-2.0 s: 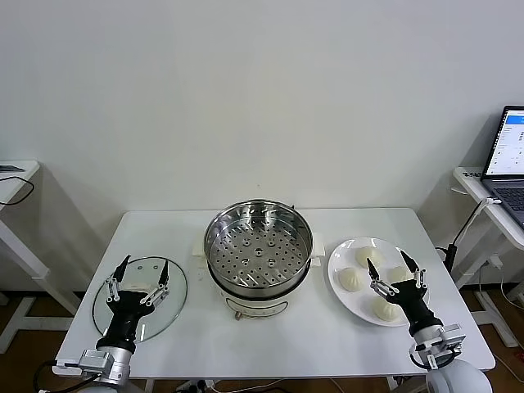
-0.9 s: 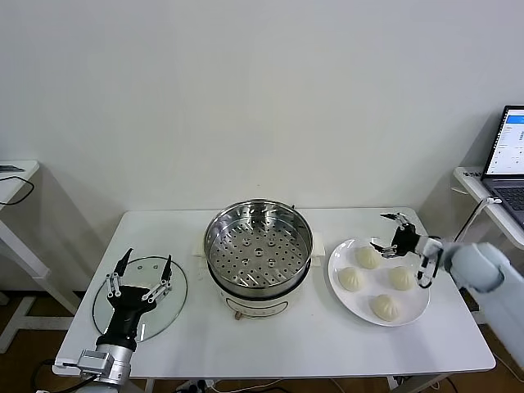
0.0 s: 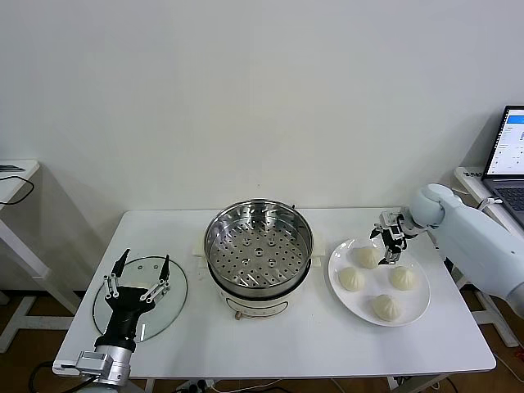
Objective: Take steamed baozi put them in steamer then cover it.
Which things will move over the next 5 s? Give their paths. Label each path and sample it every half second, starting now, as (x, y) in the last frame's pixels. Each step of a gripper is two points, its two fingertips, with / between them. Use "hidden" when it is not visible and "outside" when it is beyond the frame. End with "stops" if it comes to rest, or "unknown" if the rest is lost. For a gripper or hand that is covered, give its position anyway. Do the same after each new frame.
white baozi: (368, 257) (368, 257) (368, 257) (368, 256) (372, 223) (326, 199) (303, 208) (280, 218) (261, 225) stops
robot's left gripper: (126, 252)/(167, 257) (125, 252)/(166, 257) (123, 253)/(164, 258) (122, 252)/(164, 257) (120, 253)/(163, 258) (115, 252)/(158, 258) (111, 251)/(154, 257) (108, 252)/(151, 258) (106, 252)/(149, 258) (106, 255)/(148, 261) (108, 258)/(150, 264)
robot's right gripper: (375, 240)/(382, 266) (371, 245)/(379, 269) (371, 248)/(378, 269) (373, 245)/(381, 265) (363, 207)/(378, 228) (307, 193)/(332, 206) (264, 206)/(290, 210) (256, 218)/(280, 220) (254, 224)/(280, 226) (262, 204)/(292, 213) (336, 208)/(357, 233)

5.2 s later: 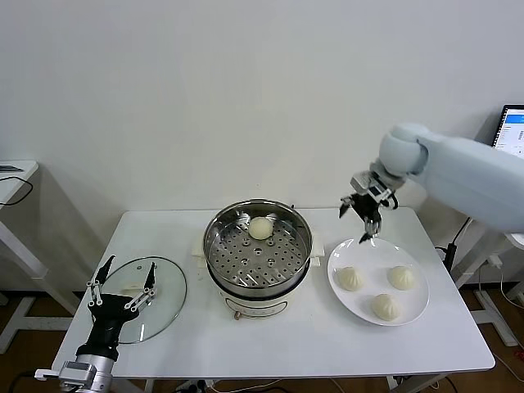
white baozi: (351, 278) (351, 278) (351, 278) (351, 278) (352, 272) (353, 258) (350, 239) (300, 229) (254, 236) (240, 245) (232, 253)
robot's right gripper: (350, 225)/(366, 251) (357, 250)/(366, 276) (356, 263)/(362, 289) (355, 268)/(360, 294) (354, 270)/(359, 292) (361, 259)/(366, 282) (354, 225)/(358, 250) (300, 217)/(304, 243) (253, 226)/(257, 251) (239, 236)/(242, 259) (239, 232)/(242, 260)

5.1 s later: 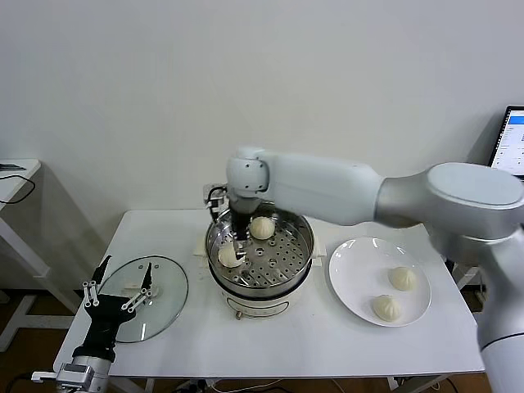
white baozi: (386, 307) (386, 307) (386, 307) (386, 307) (386, 307) (386, 307) (373, 273) (360, 239) (343, 215) (307, 228) (271, 241)
robot's right gripper: (246, 228)/(249, 256) (329, 222)/(336, 251) (379, 261)/(392, 290) (391, 288)/(405, 317) (387, 293)/(401, 322) (384, 296)/(395, 321) (385, 295)/(395, 316) (377, 247)/(388, 269) (329, 197)/(350, 215) (281, 211)/(307, 217) (262, 244)/(288, 244)

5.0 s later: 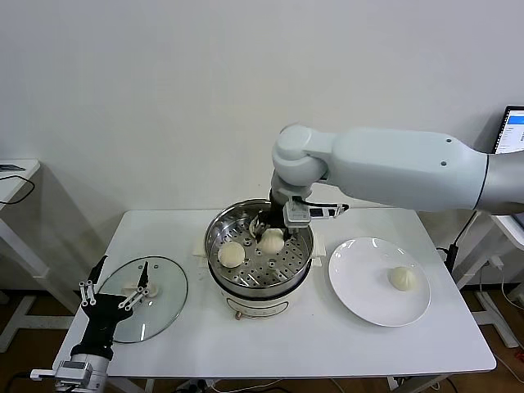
white baozi: (271, 241) (267, 258) (263, 272) (259, 275) stops
robot's right gripper: (262, 244)/(288, 244) (258, 263)/(283, 262) (255, 274)/(280, 272) (249, 276)/(278, 275) (258, 248)/(292, 251) (332, 223)/(358, 247) (380, 236)/(396, 264) (398, 250)/(411, 277) (403, 259)/(415, 286) (404, 265)/(415, 291) (403, 267)/(414, 291)

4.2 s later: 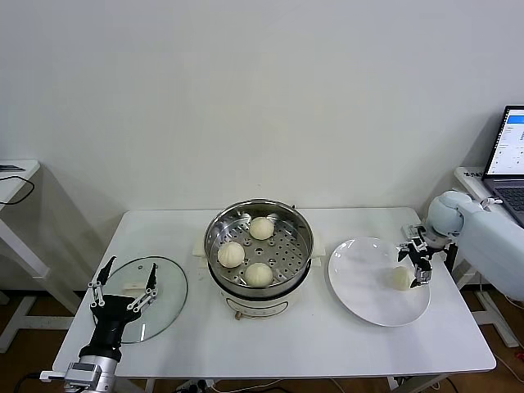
white baozi: (401, 278) (401, 278) (401, 278) (395, 268) (381, 243) (343, 223) (302, 228) (290, 234) (289, 239) (285, 242) (283, 245)
robot's left gripper: (111, 259)/(154, 265) (112, 259)/(154, 266) (112, 259)/(155, 266) (111, 258)/(154, 264) (111, 255)/(154, 262) (109, 253)/(152, 260) (102, 252)/(146, 259) stops
robot's right gripper: (404, 262)/(416, 288) (403, 266)/(415, 292) (402, 269)/(412, 291) (403, 266)/(413, 288) (389, 235)/(398, 258) (346, 209)/(356, 235) (299, 217)/(309, 242) (291, 224)/(300, 247) (291, 229)/(299, 251) (286, 233)/(293, 255) (286, 231)/(295, 257)

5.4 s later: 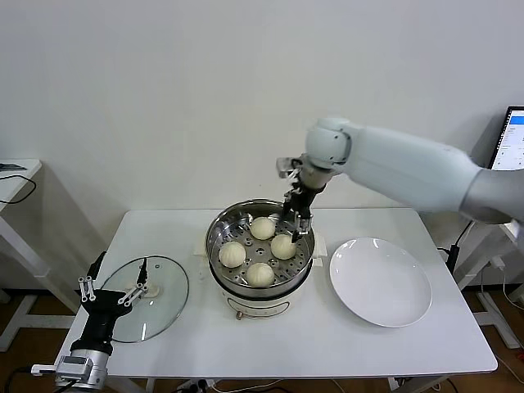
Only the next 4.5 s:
robot's left gripper: (102, 254)/(145, 260) (96, 254)/(140, 259) (96, 253)/(140, 257) (98, 252)/(141, 256) (109, 267)/(144, 281) (127, 286)/(142, 304) (130, 286)/(139, 304) (133, 273)/(141, 291) (136, 265)/(143, 280) (142, 270)/(144, 275)
robot's right gripper: (291, 216)/(298, 243) (301, 191)/(300, 220) (326, 164)/(304, 188) (372, 197)/(338, 206) (394, 228)/(358, 229) (400, 236)/(364, 233) (400, 238)/(364, 235) (399, 240)/(363, 237) (398, 242)/(362, 240) (396, 242)/(360, 240)

